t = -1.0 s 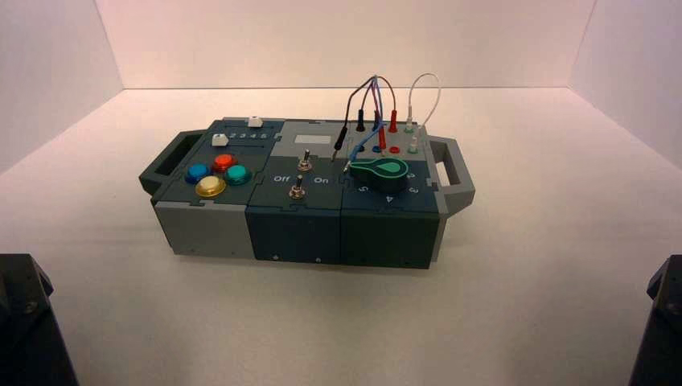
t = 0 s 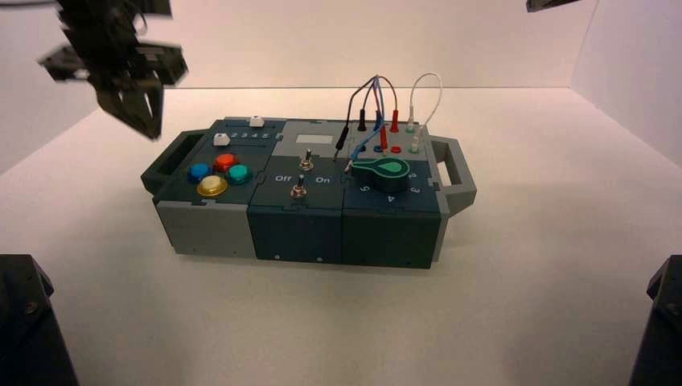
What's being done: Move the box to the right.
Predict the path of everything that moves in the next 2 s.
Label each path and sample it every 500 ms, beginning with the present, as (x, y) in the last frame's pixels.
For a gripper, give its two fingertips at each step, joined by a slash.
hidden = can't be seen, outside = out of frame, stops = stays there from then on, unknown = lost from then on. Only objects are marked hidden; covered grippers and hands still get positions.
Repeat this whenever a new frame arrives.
control box with buttons and wires: (307, 190) (332, 192) (405, 197) (475, 202) (501, 205)
robot's left gripper: (146, 133)/(146, 133) (162, 177)/(162, 177) (231, 185)/(231, 185) (310, 176)/(310, 176) (295, 159)/(295, 159)

